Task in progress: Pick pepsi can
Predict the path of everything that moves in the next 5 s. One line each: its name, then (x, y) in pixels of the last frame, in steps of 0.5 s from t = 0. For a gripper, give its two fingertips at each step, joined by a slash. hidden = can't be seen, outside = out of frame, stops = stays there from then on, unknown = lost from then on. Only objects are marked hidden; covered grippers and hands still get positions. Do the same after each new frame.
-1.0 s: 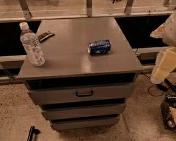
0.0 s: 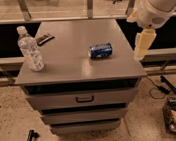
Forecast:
blue pepsi can: (100, 50) (108, 56) (108, 56) (108, 56) (108, 56) (108, 56) (108, 56) (108, 56) (109, 58) (110, 59) (111, 58)
robot gripper: (138, 59)/(128, 20) (137, 59)/(128, 20) (133, 58)/(119, 22) (127, 58)/(109, 26) (122, 59)/(102, 31) (121, 65)/(103, 36) (119, 69)/(104, 40) (114, 71)/(103, 43) (110, 70)/(102, 49) (107, 68)/(103, 54) (108, 66)/(103, 52)

